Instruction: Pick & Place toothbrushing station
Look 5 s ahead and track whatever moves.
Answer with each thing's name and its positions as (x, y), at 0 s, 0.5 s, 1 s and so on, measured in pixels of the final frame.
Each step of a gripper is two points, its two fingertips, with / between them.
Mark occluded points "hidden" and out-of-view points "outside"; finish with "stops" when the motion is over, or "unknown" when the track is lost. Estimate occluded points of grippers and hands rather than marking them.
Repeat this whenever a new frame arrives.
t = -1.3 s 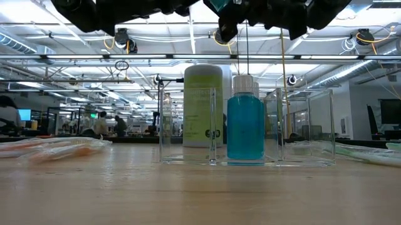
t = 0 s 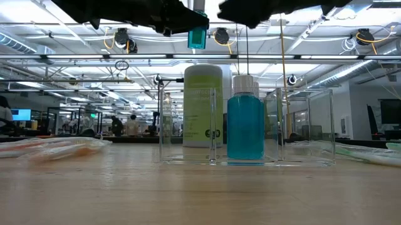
blue mouthwash bottle with white cap: (198, 29) (198, 29) (197, 29) (197, 29) (197, 35) (197, 41) (197, 46) (196, 49) (197, 53) (203, 59) (221, 49)
robot's left gripper: (208, 20)/(208, 20) (208, 22)/(208, 22) (208, 24)/(208, 24) (208, 23)/(208, 23) (207, 28)/(207, 28) (207, 39)/(207, 39) (207, 45)/(207, 45) (206, 49)/(206, 49) (206, 47)/(206, 47) (207, 38)/(208, 33) (178, 13)/(180, 7)
robot's right gripper: outside/(218, 7) outside/(199, 6) (197, 4)/(197, 8) outside/(197, 3) (200, 7)/(199, 12) (203, 20)/(202, 23) (200, 29)/(199, 30) (198, 27)/(197, 28) (198, 27)/(197, 28) (203, 36)/(202, 36) (219, 19)/(218, 22)

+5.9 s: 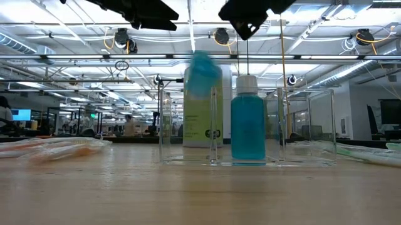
blue mouthwash bottle with white cap: (202, 76) (193, 120) (190, 121) (190, 121) (195, 120) (200, 119) (206, 118) (212, 116) stops
blue mouthwash bottle with white cap: (248, 118) (247, 118) (247, 118) (247, 118) (256, 117) (265, 116) (269, 116) (274, 116) stops
clear acrylic organizer: (248, 126) (247, 126) (247, 126) (247, 126) (256, 126) (264, 125) (267, 125) (269, 124) stops
robot's left gripper: (176, 23)/(178, 17) (174, 42)/(174, 34) (176, 58)/(175, 52) (177, 58)/(175, 51) (177, 58)/(176, 53) (176, 59)/(176, 54) (176, 59)/(176, 54) (176, 59)/(177, 54) (176, 59)/(177, 54) (176, 59)/(177, 54) (176, 61)/(178, 57)
robot's right gripper: (223, 13)/(223, 14) (230, 20)/(229, 21) (206, 52)/(200, 65) (191, 84)/(187, 96) (196, 78)/(190, 90) (200, 73)/(196, 80) (213, 68)/(210, 73) (234, 49)/(223, 58) (229, 68)/(212, 79) (220, 49)/(202, 67) (215, 65)/(198, 79)

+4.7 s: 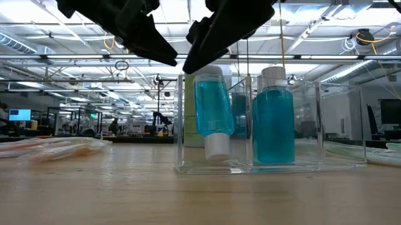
blue mouthwash bottle with white cap: (214, 116) (215, 116) (217, 115) (218, 113) (219, 112) (214, 111) (212, 95) (237, 45) (253, 55) (253, 92) (251, 109)
blue mouthwash bottle with white cap: (274, 116) (276, 116) (276, 116) (276, 116) (276, 116) (276, 116) (276, 116) (276, 116) (284, 115) (288, 114) (288, 114)
robot's right gripper: (205, 53)/(191, 67) (218, 63)/(200, 78) (225, 66)/(207, 81) (235, 60)/(213, 79) (225, 75)/(209, 87) (218, 87)/(209, 93) (207, 56)/(202, 61) (241, 18)/(236, 24) (258, 41)/(252, 47) (261, 41)/(249, 51) (259, 14)/(240, 32)

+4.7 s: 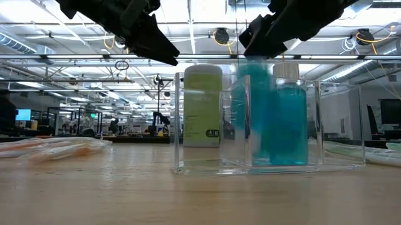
blue mouthwash bottle with white cap: (251, 108) (252, 109) (253, 111) (253, 112) (250, 114) (245, 116) stops
blue mouthwash bottle with white cap: (288, 114) (288, 114) (288, 114) (288, 114) (283, 115) (275, 116) stops
robot's left gripper: (178, 59)/(179, 54) (178, 59)/(179, 54) (178, 56)/(179, 49) (179, 58)/(182, 51) (178, 58)/(181, 51) (177, 60)/(180, 53) (166, 20)/(162, 7) (113, 21)/(105, 10) (106, 53)/(101, 44) (106, 64)/(100, 56) (106, 64)/(100, 56)
robot's right gripper: (264, 38)/(246, 52) outside/(247, 8) outside (279, 9)/(256, 21) (191, 90)/(191, 90) (209, 33)/(209, 33) outside (327, 13)/(326, 14) (330, 13)/(330, 13) (337, 7)/(336, 7) (349, 69)/(345, 71)

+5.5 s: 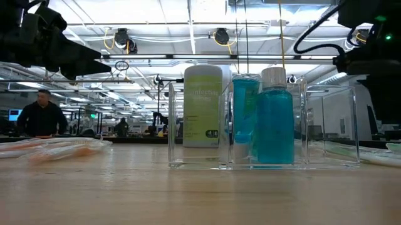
green toothbrush in plastic wrapper: (396, 148) (396, 149) (396, 148) (396, 148) (396, 149) (381, 149) (358, 148) (349, 148) (347, 149) (345, 149) (340, 128)
robot's right gripper: (378, 116)/(387, 113) (390, 145)/(399, 143) (397, 129)/outside outside outside outside (361, 140)/(361, 140) (334, 113)/(338, 112) (329, 137)/(338, 136) (327, 142)/(333, 141) (311, 129)/(313, 129)

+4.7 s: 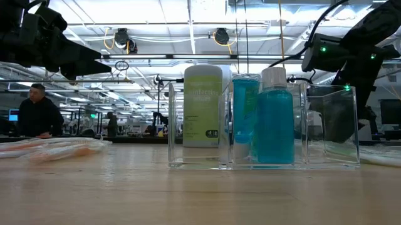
green toothbrush in plastic wrapper: (345, 148) (337, 115) (313, 76) (290, 38) (278, 52) (282, 83) (283, 91) (284, 92) stops
robot's right gripper: (323, 140)/(327, 140) (291, 109)/(293, 110) (269, 2)/(267, 6) outside outside/(247, 5) (247, 34)/(245, 39) (252, 28)/(244, 43) (264, 32)/(260, 45) (313, 121)/(322, 124) (320, 138)/(329, 139) (323, 143)/(328, 143)

